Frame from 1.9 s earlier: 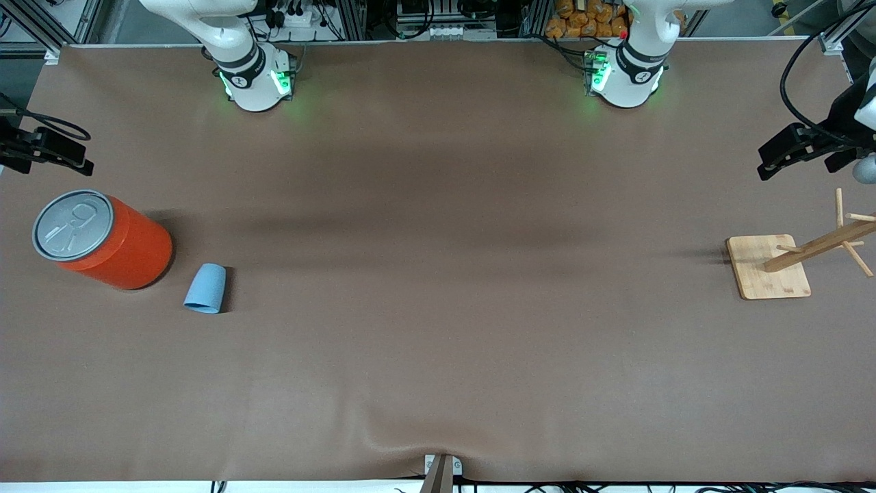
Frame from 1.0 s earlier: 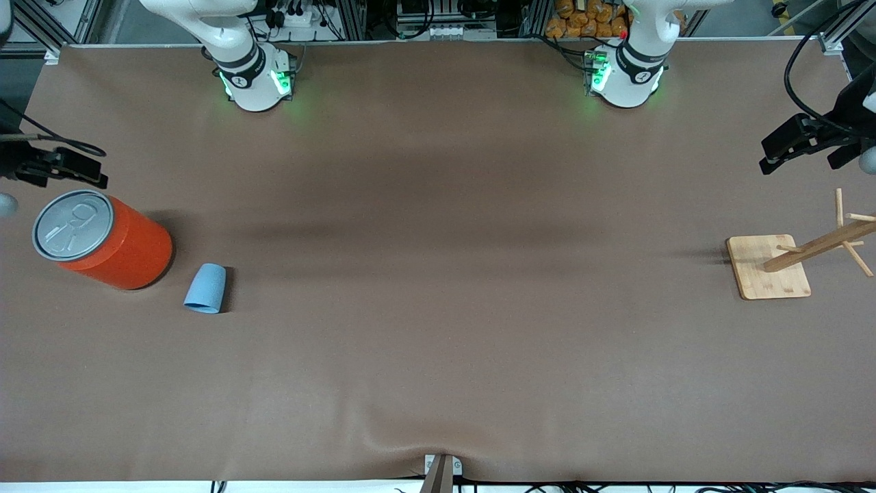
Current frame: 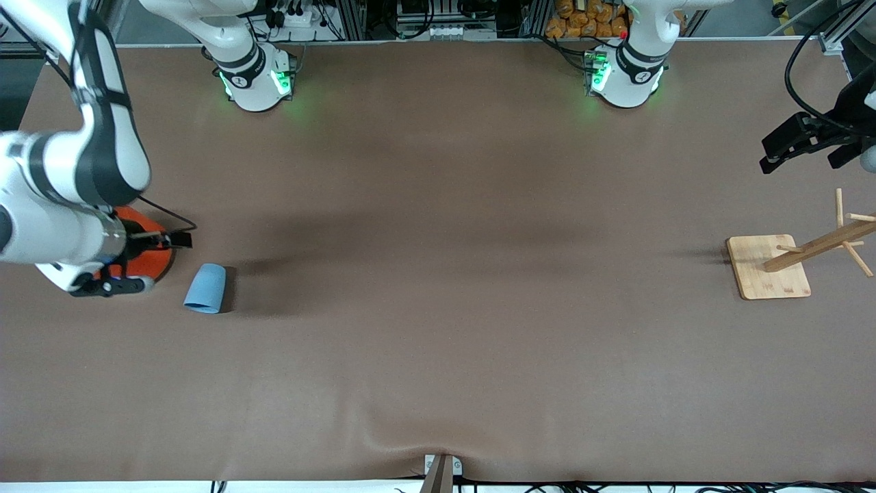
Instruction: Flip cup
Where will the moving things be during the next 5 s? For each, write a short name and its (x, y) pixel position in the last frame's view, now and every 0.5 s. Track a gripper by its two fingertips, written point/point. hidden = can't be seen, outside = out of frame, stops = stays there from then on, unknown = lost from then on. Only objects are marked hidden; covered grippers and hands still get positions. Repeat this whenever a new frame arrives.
light blue cup: (205, 288) (205, 288) (205, 288) (205, 288) (205, 292) (198, 305) (235, 317) (296, 304) (360, 282) (412, 264) (419, 268)
robot's right gripper: (144, 245)/(187, 242) (169, 270)/(206, 267) (183, 283)/(219, 280) (191, 285)/(225, 282) (194, 289)/(222, 285) (183, 304)/(211, 292) (205, 327)/(228, 303) (356, 311)/(367, 281) (406, 285)/(405, 257) (410, 278)/(407, 251) (412, 283)/(407, 250)

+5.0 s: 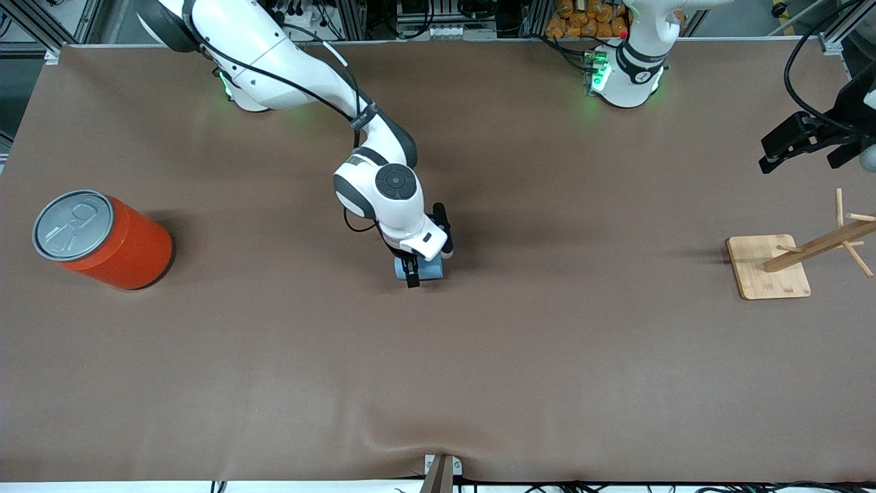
robot's left gripper: (765, 169)/(828, 163) (765, 168)/(828, 163) (766, 168)/(829, 163) (763, 168)/(826, 163) (699, 184)/(751, 185) (604, 231)/(643, 236) (538, 262)/(566, 260) (521, 275)/(539, 265) (498, 287)/(508, 273) (467, 277)/(478, 270) (452, 277)/(463, 271)
robot's right gripper: (412, 283)/(407, 250) (403, 274)/(401, 239) (361, 278)/(373, 241) (291, 281)/(322, 250) (193, 237)/(232, 218) (102, 194)/(150, 185) (73, 176)/(122, 174) (44, 167)/(101, 169) (33, 161)/(90, 160) (31, 166)/(86, 169) (30, 177)/(86, 176)

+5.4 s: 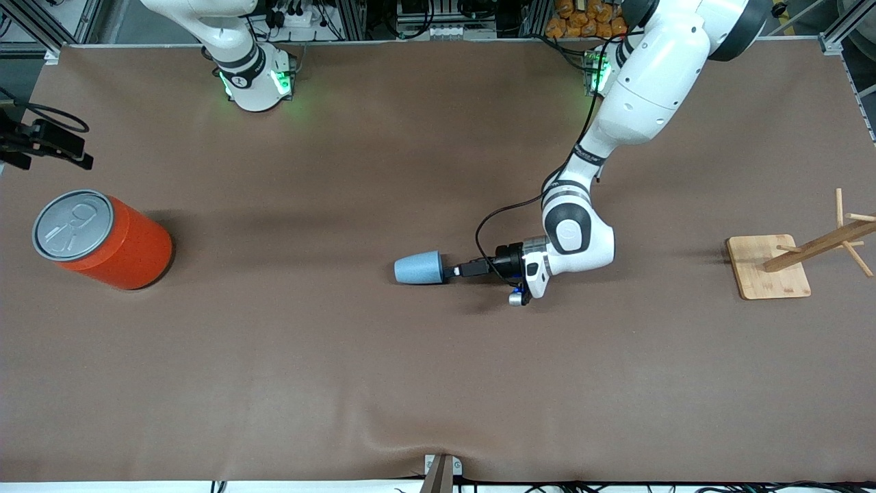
light blue cup: (419, 268) (419, 268) (419, 268) (419, 268) (442, 282) (473, 301) (570, 303) (658, 300) (666, 288) (660, 281) (657, 280)
robot's left gripper: (444, 273)/(456, 268) (435, 268)/(446, 263) (424, 266)/(437, 261) (417, 270)/(426, 267) (434, 288)/(435, 288) (464, 302)/(465, 302) (548, 312)/(550, 312) (645, 304)/(648, 303) (651, 291)/(653, 291) (647, 283)/(650, 283) (644, 279)/(647, 279)

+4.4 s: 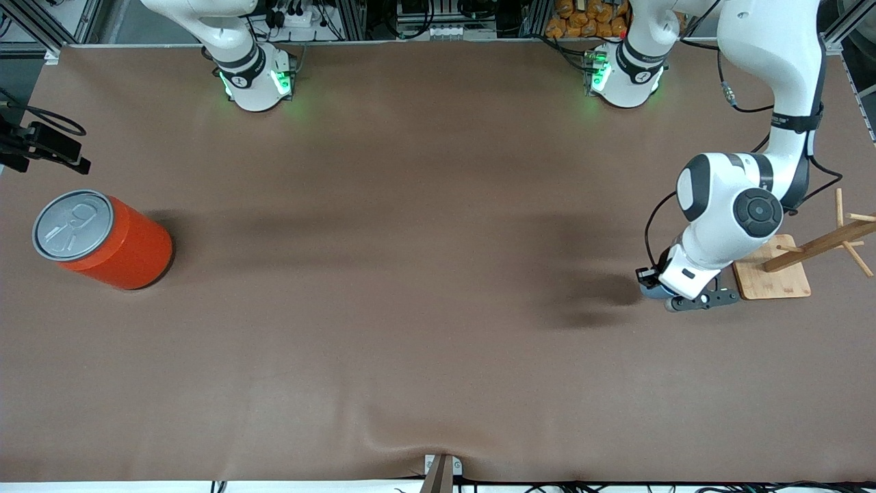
robot's left gripper: (648, 286)/(651, 285) (645, 279)/(647, 278) (642, 281)/(644, 281) (636, 286)/(648, 285) (655, 285)/(694, 279) (718, 250)/(767, 242) (743, 220)/(797, 212) (746, 209)/(801, 202) (734, 204)/(790, 199) (737, 196)/(793, 192) (732, 171)/(788, 167)

